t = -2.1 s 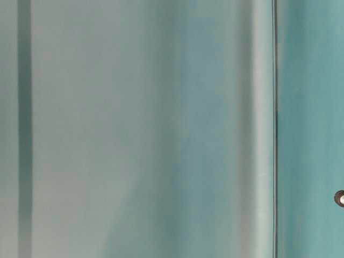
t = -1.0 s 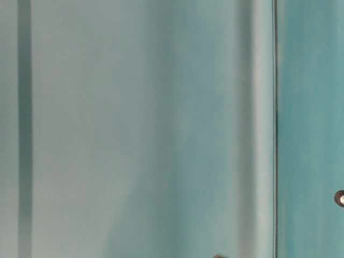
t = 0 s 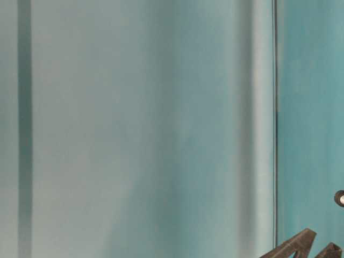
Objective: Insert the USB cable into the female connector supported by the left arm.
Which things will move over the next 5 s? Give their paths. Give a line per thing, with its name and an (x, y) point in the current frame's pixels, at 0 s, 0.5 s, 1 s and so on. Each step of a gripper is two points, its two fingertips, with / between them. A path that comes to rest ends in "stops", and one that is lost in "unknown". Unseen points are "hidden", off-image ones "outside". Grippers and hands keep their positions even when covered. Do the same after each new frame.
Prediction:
left gripper: (312, 231)/(338, 247) (308, 230)/(338, 247) (307, 230)/(338, 247) (308, 230)/(338, 247) (309, 231)/(339, 248) (312, 233)/(339, 249) (323, 238)/(341, 253) (334, 243)/(343, 257) (340, 243)/(343, 256) (341, 239)/(343, 253) outside

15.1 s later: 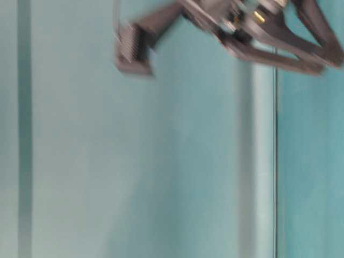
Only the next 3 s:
right gripper: (321, 71)/(341, 63) (255, 34)/(265, 20) outside outside outside outside outside

